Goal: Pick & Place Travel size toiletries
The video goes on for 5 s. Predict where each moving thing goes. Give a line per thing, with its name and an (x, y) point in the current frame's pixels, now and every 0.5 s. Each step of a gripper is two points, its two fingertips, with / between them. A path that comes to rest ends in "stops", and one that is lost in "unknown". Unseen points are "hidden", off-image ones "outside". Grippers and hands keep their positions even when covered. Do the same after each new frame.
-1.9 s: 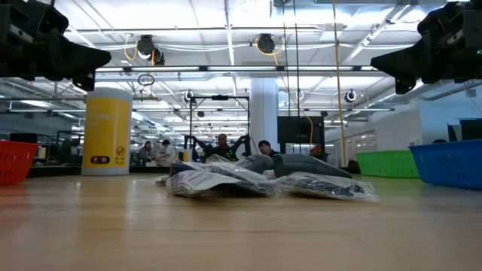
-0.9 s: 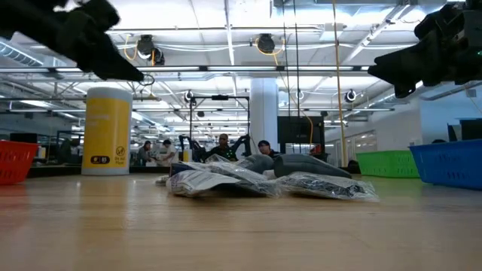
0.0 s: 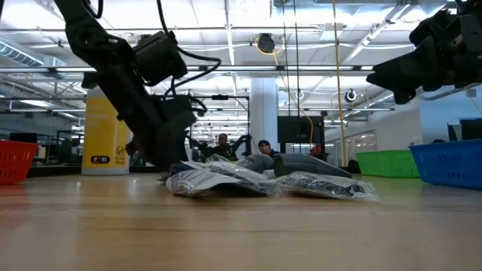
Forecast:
flat clear toiletry packet: (181, 180) (181, 179) (182, 180) (182, 180) (180, 179) (172, 178) (160, 178) stops
robot's left gripper: (182, 177)/(190, 176) (188, 173)/(188, 173) (167, 104)/(167, 104) (182, 138)/(190, 131) (185, 182)/(196, 178) (186, 163)/(186, 163) (208, 74)/(208, 74) (217, 107)/(218, 106) (222, 118)/(223, 117) stops
robot's right gripper: (376, 80)/(370, 86) (376, 81)/(370, 87) (376, 83)/(370, 89) (375, 75)/(369, 81) (375, 76)/(369, 81) (375, 77)/(369, 82) (375, 76)/(369, 81) (366, 84)/(362, 89) (343, 128)/(341, 130) (329, 160)/(320, 153) (327, 166)/(324, 164)

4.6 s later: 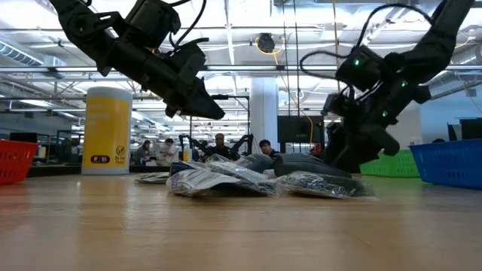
wrapped white tube with red cap: hidden (328, 162) (375, 135) (439, 128) hidden hidden hidden hidden hidden hidden hidden
dark gray bottle: (311, 169) (311, 169) (311, 169) (311, 169) (311, 169) (311, 169) (311, 169) (311, 169) (329, 156) (360, 135) (384, 124)
robot's left gripper: (224, 116)/(225, 115) (224, 115)/(225, 114) (224, 115)/(225, 114) (224, 112)/(225, 111) (224, 111)/(224, 110) (228, 104)/(228, 103) (230, 100)/(230, 99) stops
robot's right gripper: (329, 165)/(320, 158) (326, 160)/(325, 159) (358, 121)/(359, 121) (469, 110)/(471, 111) outside (462, 121)/(471, 125) (356, 61)/(349, 70) (317, 137)/(305, 136) (316, 177)/(305, 172) (331, 107)/(336, 108) (373, 121)/(387, 119)

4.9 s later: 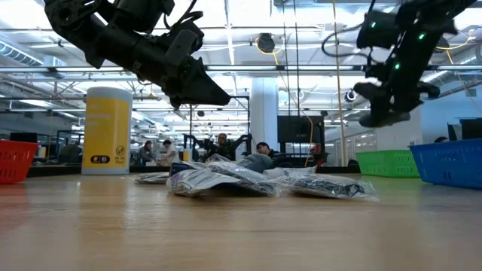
flat clear toiletry packet: (160, 178) (160, 178) (160, 178) (160, 178) (160, 178) (160, 178) (160, 178) (160, 178) (159, 178) (156, 175) (110, 162)
dark gray bottle: (384, 118) (385, 149) hidden hidden hidden hidden hidden hidden hidden hidden hidden
robot's left gripper: (230, 100)/(230, 99) (230, 100)/(230, 99) (230, 97)/(230, 96) (230, 96)/(231, 95) (232, 92)/(232, 91) (240, 68)/(241, 67) (207, 103)/(207, 103) (166, 149)/(175, 148) (177, 169)/(187, 167) (180, 175)/(181, 175) (165, 111)/(165, 111)
robot's right gripper: (372, 114)/(386, 112) (366, 142)/(381, 140) (367, 150)/(384, 147) (358, 127)/(374, 126) (319, 80)/(321, 87) (324, 67)/(315, 77) (281, 113)/(275, 119) (297, 118)/(288, 124) stops

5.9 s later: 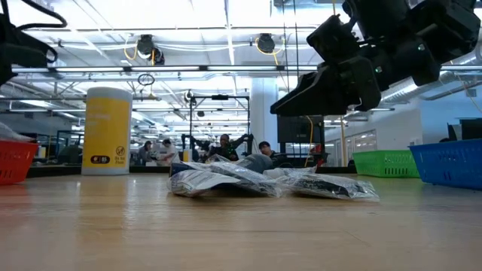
white toiletry in clear wrapper: (290, 175) (290, 175) (290, 175) (290, 176) (289, 176) (305, 164) (375, 124) (468, 132) hidden hidden hidden
robot's left gripper: outside outside (97, 66)/(104, 50) (163, 87)/(172, 79) (186, 115)/(195, 110) (188, 117)/(197, 113) (189, 115)/(197, 111) (189, 116)/(198, 112) (190, 116)/(198, 111) (192, 111)/(200, 107) (195, 123)/(193, 114)
robot's right gripper: (279, 109)/(273, 105) (278, 107)/(273, 104) (306, 116)/(297, 114) (300, 157)/(294, 150) (300, 174)/(297, 168) (302, 155)/(302, 154) (392, 92)/(392, 92) (480, 115)/(480, 115) (474, 127)/(477, 127) (398, 61)/(398, 76) (331, 77)/(326, 89)

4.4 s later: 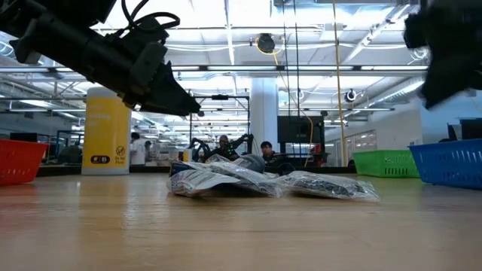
dark blue deodorant stick: (197, 175) (197, 175) (199, 175) (202, 177) (212, 147) (222, 116) (228, 99) (245, 101) (294, 102) hidden hidden
dark toiletry in clear wrapper: (235, 178) (235, 178) (238, 175) (241, 178) (244, 180) (247, 181) stops
dark toiletry in clear wrapper: (325, 186) (325, 186) (327, 185) (328, 185) (333, 185) (338, 186) stops
robot's left gripper: (192, 111)/(200, 107) (196, 117)/(198, 109) (184, 182)/(182, 180) (191, 180)/(189, 180) (196, 103)/(195, 97) (217, 107)/(216, 102) (221, 106)/(220, 100) (219, 112)/(217, 107) (205, 127)/(202, 127) (211, 124)/(209, 126) (211, 125)/(208, 126)
robot's right gripper: (418, 86)/(422, 96) (339, 64)/(334, 77) (332, 99)/(323, 108) (333, 105)/(323, 113) (286, 88)/(282, 96) (244, 77)/(243, 86) (236, 113)/(235, 116) (255, 110)/(254, 111) (399, 44)/(394, 53) outside outside

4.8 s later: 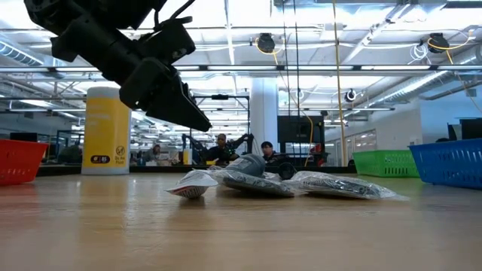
robot's left gripper: (211, 124)/(209, 126) (209, 124)/(205, 123) (209, 122)/(205, 120) (212, 118)/(209, 115) (211, 89)/(208, 81) (206, 88)/(203, 81) (204, 91)/(202, 84) (203, 93)/(203, 88) (201, 122)/(208, 116) (226, 145)/(236, 140) (228, 165)/(241, 161)
robot's right gripper: outside outside outside (476, 7)/(451, 54) (361, 37)/(342, 70) outside outside (432, 91)/(427, 94) (299, 40)/(293, 50) (313, 68)/(296, 80) (330, 97)/(310, 102)

